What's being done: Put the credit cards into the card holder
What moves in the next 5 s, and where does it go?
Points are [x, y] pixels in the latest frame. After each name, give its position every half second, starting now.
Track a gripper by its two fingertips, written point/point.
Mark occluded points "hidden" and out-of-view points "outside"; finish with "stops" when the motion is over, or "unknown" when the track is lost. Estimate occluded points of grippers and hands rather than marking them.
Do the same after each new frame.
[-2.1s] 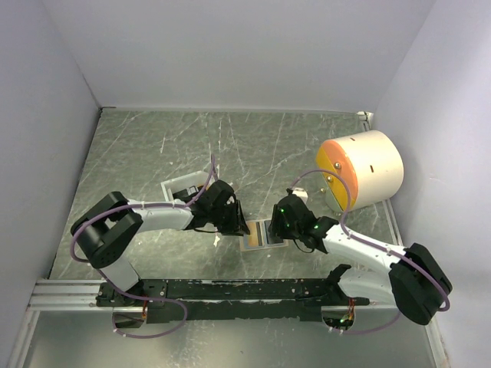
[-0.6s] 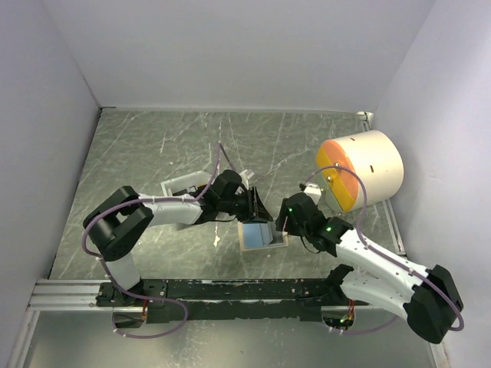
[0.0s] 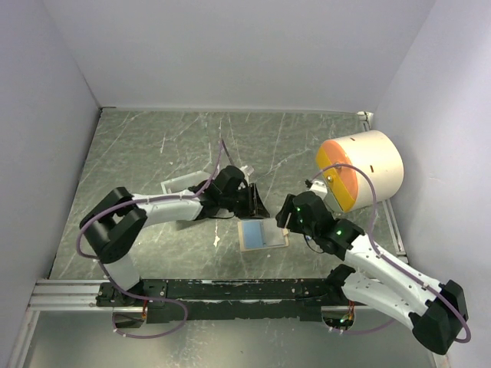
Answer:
robot's left gripper: [263, 216]/[269, 215] [205, 188]/[210, 186] [152, 188]/[155, 186] [157, 202]/[159, 200] [164, 204]/[165, 202] [164, 203]/[165, 201] [165, 203]/[166, 201] stops
robot's right gripper: [277, 216]/[293, 219] [246, 200]/[261, 202] [194, 187]/[213, 185] [179, 196]/[200, 193] [170, 196]/[191, 194] [169, 197]/[186, 198] [165, 195]/[181, 195] [158, 196]/[173, 195] [159, 196]/[176, 194] stops

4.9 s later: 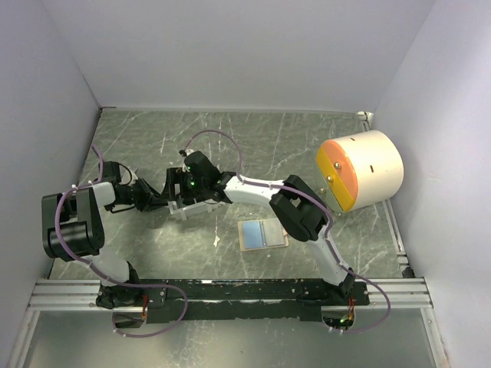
robot's right gripper: [161, 198]/[179, 196] [159, 197]/[173, 195] [161, 199]/[176, 197] [162, 200]/[175, 199] [163, 199]/[173, 198] [167, 196]/[169, 196] [165, 198]/[169, 198] [169, 196]/[180, 195] [170, 198]/[183, 196] [174, 199]/[180, 199] [177, 197]/[179, 197]

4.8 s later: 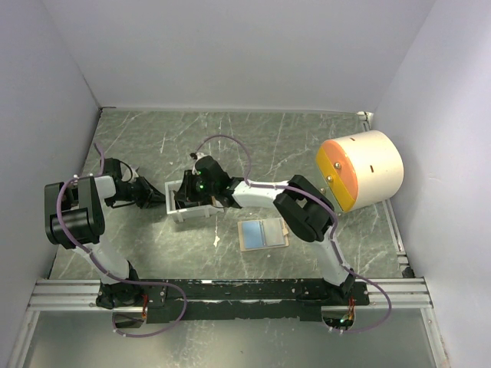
robot's left gripper: [169, 201]/[170, 200] [169, 201]/[170, 200] [161, 193]/[161, 192] [159, 193]/[160, 192] [166, 199]/[167, 198] [172, 202]/[173, 201] [175, 201]/[175, 200] stops
robot's right gripper: [175, 198]/[179, 198] [180, 195]/[183, 195] [185, 192]/[186, 192] [184, 195]/[196, 194] [180, 196]/[199, 194] [179, 196]/[192, 199] [169, 196]/[181, 199] [174, 196]/[187, 198] [170, 197]/[184, 199] [173, 197]/[183, 198] [175, 195]/[183, 196]

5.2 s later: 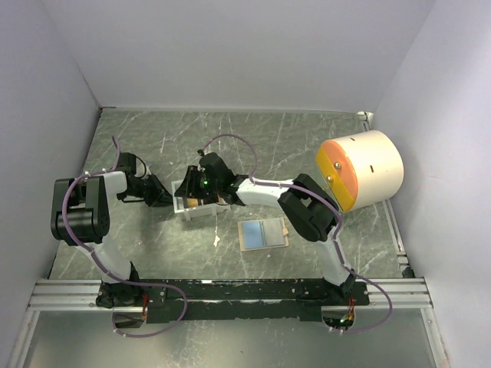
silver credit card: hidden hidden hidden [191, 197] [203, 200] [204, 198] [211, 201] [223, 208] [240, 223] [250, 228] [252, 232]
robot's left gripper: [177, 202]/[178, 201] [177, 201]/[177, 200] [176, 197]/[176, 196] [168, 188]/[171, 185] [182, 188]/[186, 184] [197, 195]/[198, 193] [205, 199]/[205, 199] [217, 205]/[217, 205] [235, 220]/[235, 220] [248, 222]/[248, 222] [249, 227]/[249, 227]
robot's right gripper: [176, 195]/[182, 196] [184, 195]/[185, 196] [186, 193]/[187, 193] [190, 186]/[191, 186] [207, 190]/[208, 190] [207, 186]/[207, 186] [220, 191]/[230, 193] [256, 205]/[274, 207] [271, 226]/[284, 228] [272, 232]/[279, 233] [273, 233]/[279, 234]

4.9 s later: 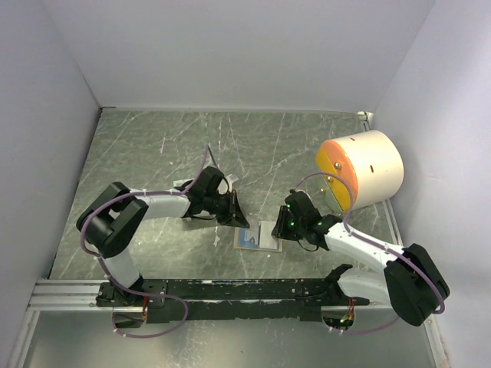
silver credit card: [252, 232] [255, 235] [256, 235] [256, 235] [257, 235] [258, 235] [259, 235] [261, 236] [262, 237] [265, 237] [267, 238]
robot's left gripper: [249, 227]/[249, 227] [251, 231]/[251, 231] [253, 230]/[253, 230] [252, 229]/[252, 229] [252, 230]/[252, 230] [253, 230]/[253, 230] [253, 229]/[253, 229] [256, 233]/[257, 232] [254, 228]/[259, 227] [256, 234]/[256, 234] [259, 236]/[259, 236]

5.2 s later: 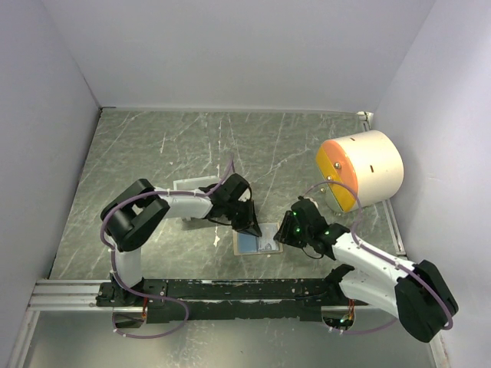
robot's left gripper: [260, 235]/[261, 235] [261, 235]/[264, 234] [262, 236]/[263, 236] [254, 235]/[254, 235] [259, 238]/[259, 238] [261, 241]/[261, 241] [262, 236]/[263, 236] [225, 192]/[230, 190] [171, 185]/[173, 183] [171, 202]/[172, 201] [174, 204]/[175, 204]
robot's right gripper: [275, 237]/[283, 240] [278, 237]/[283, 239] [276, 239]/[281, 240] [276, 239]/[280, 241] [276, 239]/[280, 241] [274, 238]/[279, 240] [276, 235]/[286, 239] [263, 211]/[279, 217] [214, 191]/[233, 193] [190, 194]/[210, 193] [187, 199]/[208, 199]

